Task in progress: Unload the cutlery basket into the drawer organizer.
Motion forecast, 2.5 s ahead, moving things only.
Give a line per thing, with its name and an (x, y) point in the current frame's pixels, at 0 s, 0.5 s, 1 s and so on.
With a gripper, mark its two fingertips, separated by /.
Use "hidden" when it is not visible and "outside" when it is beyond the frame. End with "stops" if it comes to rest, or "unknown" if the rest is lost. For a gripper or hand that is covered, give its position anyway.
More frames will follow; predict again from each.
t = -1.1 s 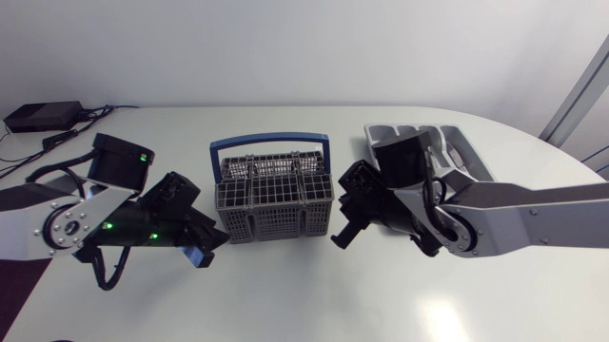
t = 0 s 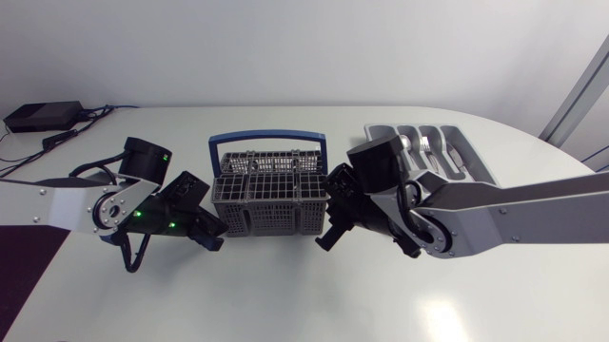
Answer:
robot's left gripper: (221, 229)/(229, 236) (176, 204)/(200, 222) (127, 184)/(166, 199) (87, 179)/(136, 194) (78, 196)/(131, 207) (79, 211)/(132, 215)
robot's right gripper: (329, 204)/(329, 204) (366, 173)/(374, 167) (421, 167)/(466, 147) (486, 169)/(551, 156) (491, 189)/(555, 182) (483, 205)/(540, 204)

